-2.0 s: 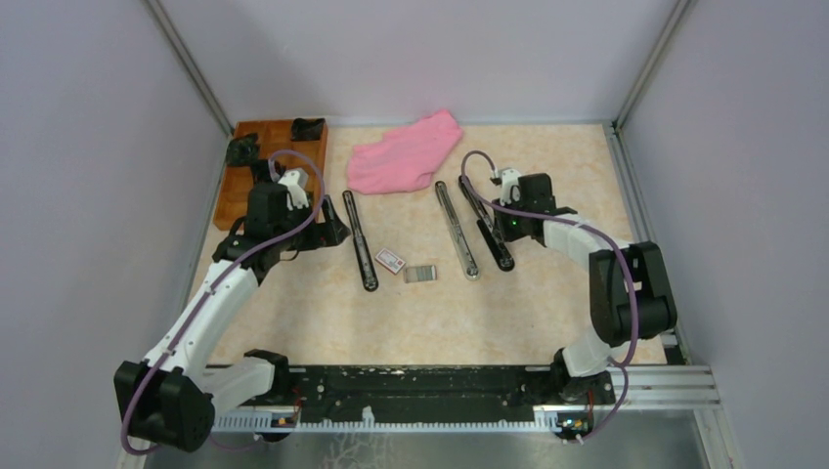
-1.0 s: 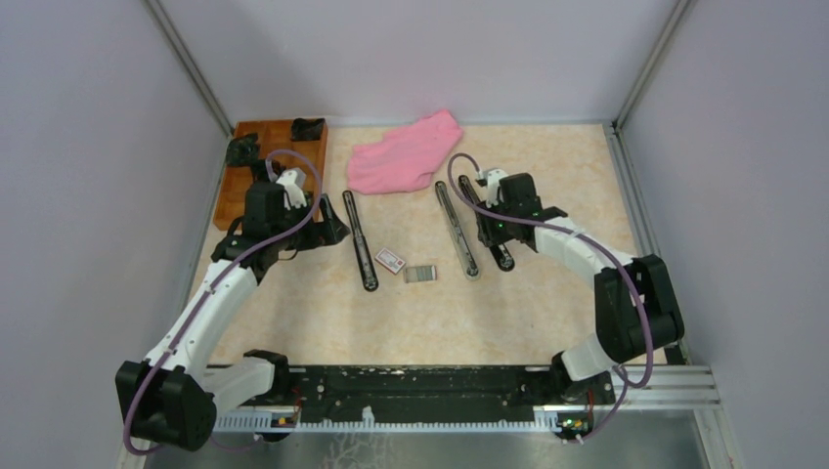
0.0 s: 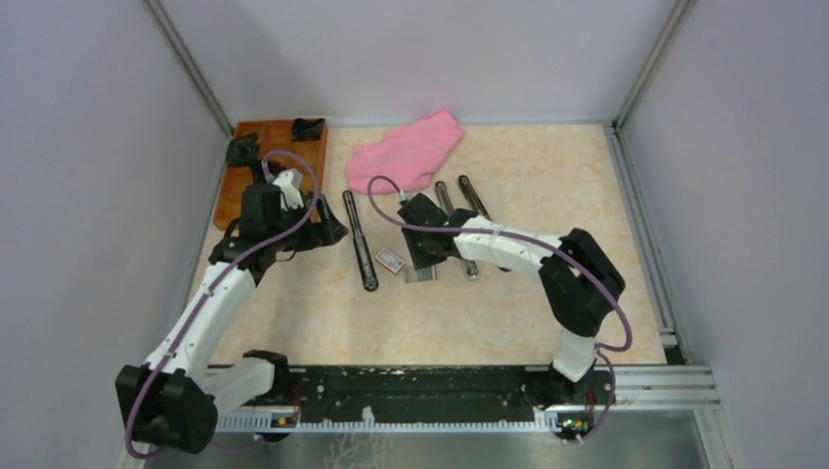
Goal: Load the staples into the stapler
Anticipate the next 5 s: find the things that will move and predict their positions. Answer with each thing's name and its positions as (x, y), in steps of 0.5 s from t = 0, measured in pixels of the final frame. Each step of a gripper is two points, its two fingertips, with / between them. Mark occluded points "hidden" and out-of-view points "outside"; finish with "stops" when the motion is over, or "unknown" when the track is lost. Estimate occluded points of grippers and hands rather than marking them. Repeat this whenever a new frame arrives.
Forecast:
silver staple strip: (420, 273) hidden hidden hidden hidden (411, 247) (399, 244) (388, 239) stops
robot's left gripper: (315, 235)/(346, 230) (314, 236)/(344, 229) (313, 236)/(343, 229) (312, 236)/(342, 229) (321, 231)/(347, 224) (341, 234)/(360, 230) (360, 227)/(370, 231) (376, 226)/(380, 234) (385, 229)/(387, 235) stops
robot's right gripper: (416, 265)/(424, 262) (415, 274)/(419, 272) (417, 276)/(420, 276) (418, 277)/(418, 277) (415, 266)/(415, 266) (412, 254)/(412, 254) (399, 246)/(399, 246) (389, 241)/(389, 241) (385, 242)/(385, 242) stops

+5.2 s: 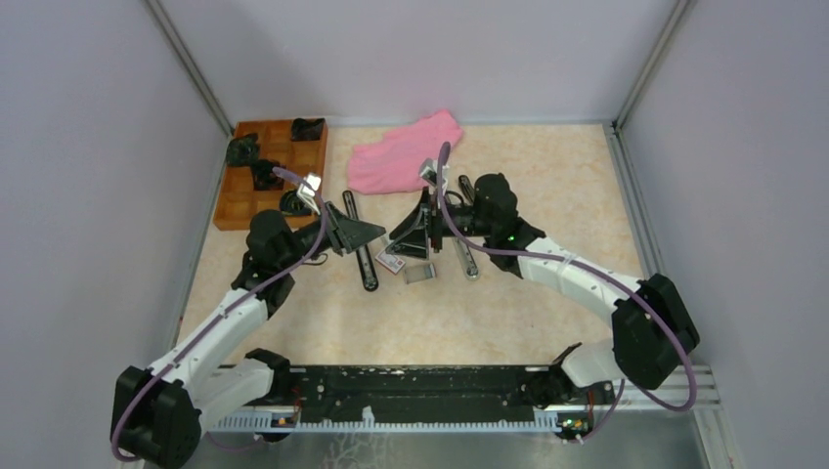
silver staple strip: (386, 238) (378, 235) (372, 227) (373, 230) (370, 234) (368, 237) (368, 236) hidden hidden hidden (462, 242)
robot's left gripper: (383, 228)/(384, 228) (376, 226)/(378, 224) (367, 222)/(369, 219) (367, 225)/(368, 222) (366, 228)/(368, 225) (366, 229)/(368, 226) (358, 240)/(368, 220) (338, 239)/(360, 217) (318, 236)/(351, 226) (308, 224)/(344, 225) (305, 225)/(341, 226)
robot's right gripper: (386, 247)/(389, 235) (384, 251)/(394, 227) (374, 252)/(383, 226) (371, 244)/(378, 222) (371, 236)/(374, 225) (370, 235)/(371, 231) (382, 239)/(384, 235) (428, 236)/(431, 233) (460, 243)/(463, 241) (468, 249)/(472, 248) (470, 255)/(473, 254)

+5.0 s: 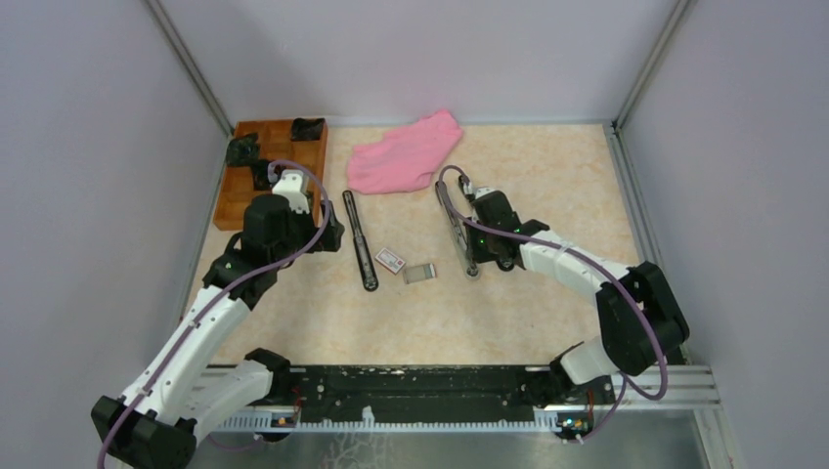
silver staple strip: (426, 272) (426, 272) (426, 272) (426, 272) (426, 272) (426, 272) hidden hidden hidden hidden (411, 245)
robot's left gripper: (304, 225)/(341, 227) (304, 226)/(340, 227) (304, 226)/(341, 228) (305, 227)/(341, 228) (308, 228)/(344, 229) (325, 243)/(357, 241) (340, 266)/(369, 259) (346, 271)/(373, 262) (349, 268)/(375, 258) (350, 254)/(375, 246) (360, 235)/(380, 232)
robot's right gripper: (470, 255)/(473, 254) (470, 254)/(474, 253) (470, 255)/(473, 255) (468, 254)/(473, 253) (464, 252)/(476, 250) (429, 257)/(441, 253) (426, 269)/(431, 267) (424, 272)/(427, 271) (426, 273)/(426, 273) (419, 267)/(420, 267) (412, 247)/(412, 247)

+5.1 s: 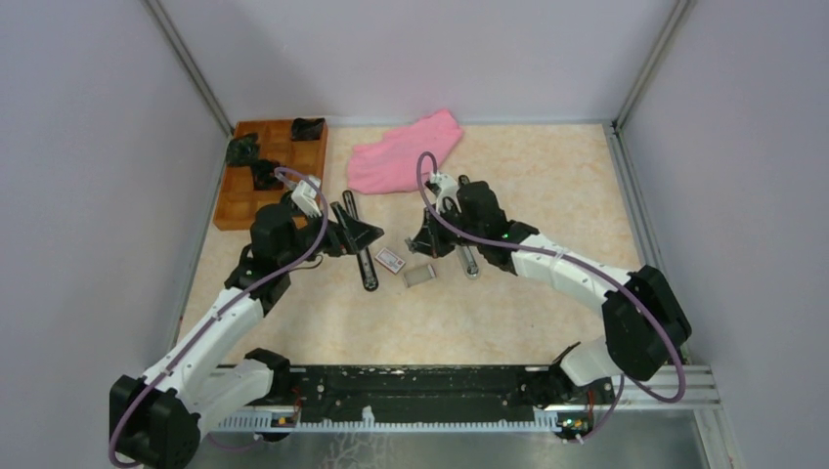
silver staple strip: (411, 245) (400, 237) (396, 232) (393, 230) (392, 231) (378, 234) (364, 238) (351, 244) (342, 250) hidden hidden
robot's left gripper: (363, 231)/(382, 230) (379, 221)/(389, 225) (386, 222)/(390, 226) (389, 219)/(391, 222) (392, 221)/(392, 222) (389, 223)/(390, 223) (361, 226)/(364, 225) (343, 237)/(347, 236) (339, 242)/(344, 240) (341, 246)/(345, 245) (352, 250)/(355, 249)
robot's right gripper: (410, 246)/(410, 246) (401, 238)/(401, 238) (395, 229)/(395, 229) (393, 230)/(393, 229) (393, 229)/(393, 229) (393, 234)/(394, 230) (391, 254)/(398, 249) (383, 283)/(386, 280) (377, 283)/(379, 281) (369, 284)/(372, 283) (394, 273)/(399, 269)

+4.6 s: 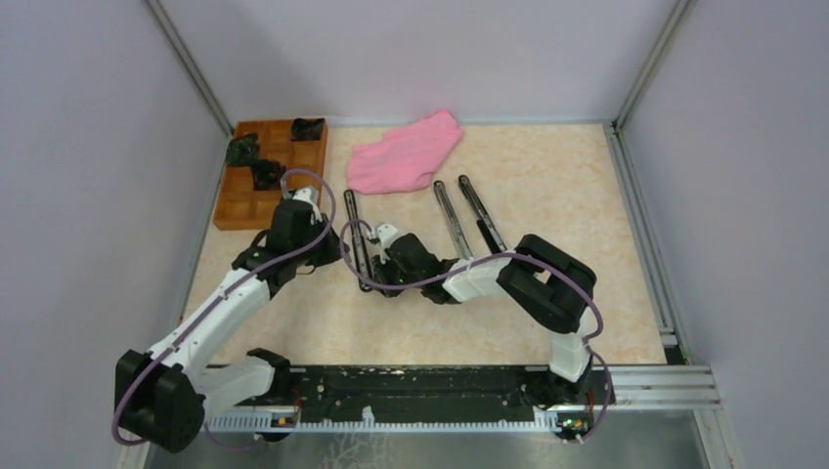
robot's left gripper: (344, 249)/(347, 248) (354, 252)/(357, 251) stops
robot's right gripper: (372, 285)/(374, 283) (405, 264)/(412, 260) (450, 251)/(465, 246) (479, 244)/(516, 242) (487, 239)/(527, 241) stops

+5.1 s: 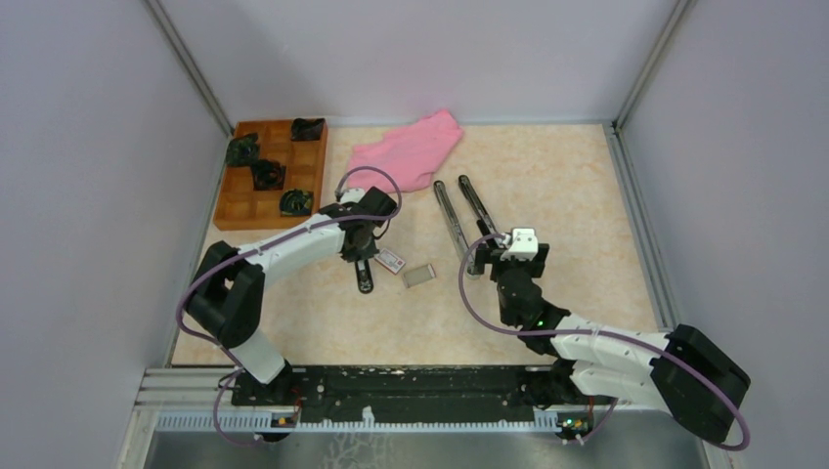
robot's left gripper: (358, 256)/(362, 255) (357, 257)/(360, 256) (358, 257)/(361, 256) (359, 255)/(362, 255) (359, 258)/(362, 257) (358, 261)/(363, 260) (347, 257)/(374, 250) (320, 266)/(348, 250) (313, 281)/(337, 260) (316, 280)/(339, 259) (321, 276)/(343, 255)
robot's right gripper: (485, 242)/(525, 242) (484, 242)/(524, 243) (484, 243)/(524, 243) (484, 243)/(524, 243) (483, 244)/(523, 243) (483, 244)/(523, 244) (472, 247)/(510, 242) (409, 257)/(442, 242) (365, 272)/(392, 254) (357, 280)/(376, 267) (381, 284)/(385, 281)

